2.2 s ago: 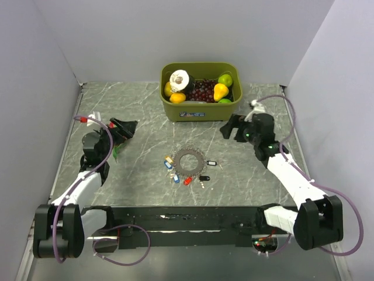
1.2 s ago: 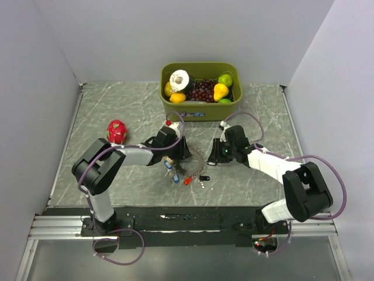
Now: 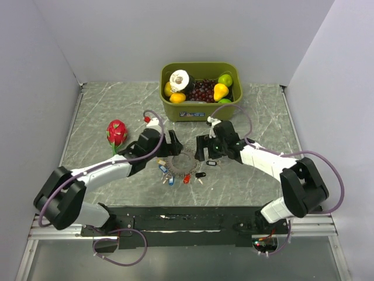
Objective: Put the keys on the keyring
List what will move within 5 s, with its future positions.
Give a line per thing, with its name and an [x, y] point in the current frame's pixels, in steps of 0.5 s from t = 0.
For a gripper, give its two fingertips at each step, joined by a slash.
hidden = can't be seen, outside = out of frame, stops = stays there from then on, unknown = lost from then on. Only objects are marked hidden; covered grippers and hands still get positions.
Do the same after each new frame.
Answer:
robot's left gripper: [165, 147]/[181, 146] [160, 158]/[174, 154] [166, 154]/[179, 149] [163, 141]/[178, 138] [149, 149]/[165, 146] [149, 154]/[165, 151] [156, 157]/[169, 155] [162, 157]/[170, 155] [168, 157]/[172, 156] [169, 157]/[172, 156] [165, 156]/[169, 156]
robot's right gripper: [196, 157]/[211, 154] [193, 164]/[205, 161] [189, 165]/[197, 164] [183, 169]/[192, 167] [186, 154]/[202, 150] [187, 158]/[202, 153] [187, 164]/[198, 161] [190, 163]/[197, 161] [187, 167]/[192, 166] [185, 166]/[190, 165] [184, 159]/[195, 157]

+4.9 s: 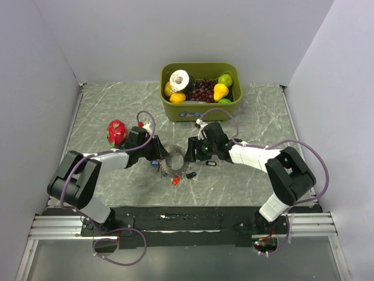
robot's left gripper: [166, 156]/[169, 155] [155, 153]/[169, 152] stops
robot's right gripper: [184, 159]/[194, 158] [184, 158]/[198, 155] [184, 159]/[198, 155] [179, 163]/[193, 157] [177, 174]/[186, 169] [175, 175]/[180, 172] [177, 175]/[178, 175] [178, 175]/[178, 175] [183, 174]/[183, 174] [183, 167]/[190, 162] [177, 169]/[188, 162]

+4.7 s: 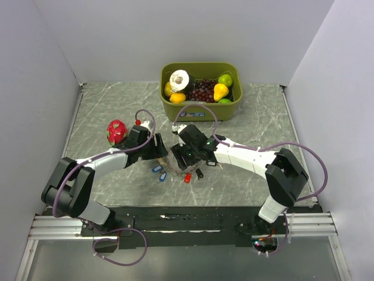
metal ring disc with tagged keys: [182, 162] [182, 162] [182, 162] [182, 162] [183, 162] [183, 162] [184, 162] [182, 161] [179, 161] [176, 165] [172, 167]
robot's left gripper: [155, 155]/[167, 153] [156, 155]/[167, 153] [160, 155]/[170, 153] [168, 155]/[171, 154] [168, 156]/[171, 155] [168, 156]/[171, 155] [168, 156]/[170, 156] [161, 156]/[163, 155] [151, 145]/[161, 144] [154, 143]/[162, 145] [162, 143]/[168, 150]
robot's right gripper: [180, 166]/[191, 159] [176, 169]/[186, 163] [176, 170]/[183, 165] [174, 172]/[181, 168] [174, 175]/[180, 172] [177, 176]/[181, 173] [182, 173]/[182, 173] [179, 169]/[179, 169] [175, 164]/[175, 164] [176, 161]/[176, 161] [177, 156]/[177, 156]

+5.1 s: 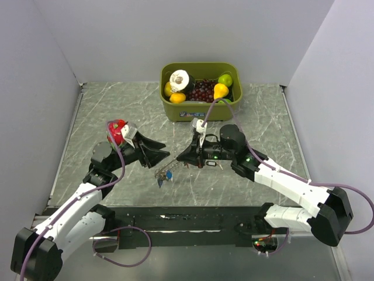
metal ring disc with tagged keys: [171, 168] [168, 169] [168, 170] [170, 171] [173, 169] [178, 169] [178, 173] [178, 174] [178, 172] [185, 163] [185, 170]
robot's left gripper: [165, 145]/[169, 152] [173, 150]/[174, 157] [176, 154]/[177, 156] [177, 156]/[177, 156] [175, 150]/[179, 157] [175, 147]/[178, 155] [181, 153]/[181, 162] [184, 155]/[184, 163] [186, 159]/[186, 159] [184, 152]/[184, 152] [181, 156]/[181, 156]
robot's right gripper: [177, 157]/[177, 157] [177, 158]/[177, 158] [177, 159]/[177, 159] [178, 159]/[178, 158] [179, 156]/[179, 156] [186, 156]/[186, 156] [187, 160]/[187, 160] [186, 160]/[186, 160] [187, 159]/[187, 159] [189, 164]/[189, 148] [190, 161]/[189, 147]

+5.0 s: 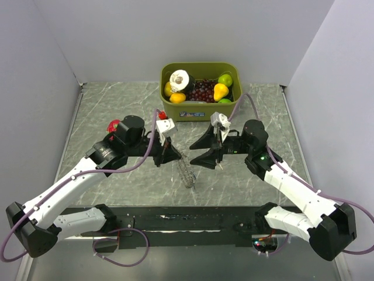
robot's left gripper: [181, 156]/[181, 156] [181, 162]/[181, 162] [182, 162]/[182, 162] [181, 159]/[181, 159] [182, 160]/[182, 160] [183, 160]/[183, 160] [183, 161]/[183, 161] [181, 154]/[184, 160] [173, 145]/[176, 153] [178, 151]/[178, 158] [181, 152]/[181, 157]
robot's right gripper: [190, 161]/[189, 147] [184, 161]/[183, 157] [184, 156]/[184, 155] [187, 159]/[187, 154] [188, 159]/[188, 155] [186, 164]/[186, 153] [183, 162]/[183, 158] [183, 159]/[183, 159] [186, 157]/[186, 157] [186, 153]/[186, 153] [185, 152]/[185, 152]

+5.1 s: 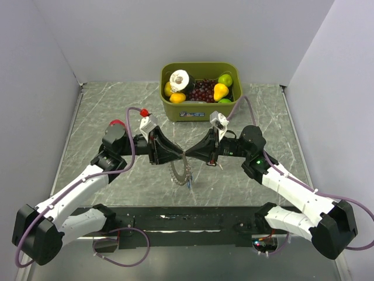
metal ring disc with tagged keys: [181, 166] [183, 164] [183, 164] [183, 164] [182, 162] [184, 160] [179, 157] [182, 158] [169, 170] stops
robot's left gripper: [182, 152]/[182, 157] [185, 152]/[185, 157] [184, 154]/[185, 155] [184, 154]/[184, 154] [181, 153]/[181, 153] [181, 152]/[181, 152] [177, 144]/[177, 144] [183, 150]/[183, 150] [180, 162]/[180, 162] [174, 169]/[174, 169] [173, 168]/[173, 168]
robot's right gripper: [185, 152]/[185, 152] [186, 151]/[186, 151] [186, 151]/[186, 151] [186, 151]/[186, 151] [186, 154]/[186, 148] [186, 157]/[188, 141] [189, 157]/[193, 142] [188, 164]/[193, 152] [191, 163]/[197, 151] [192, 163]/[199, 151] [203, 156]/[218, 152]

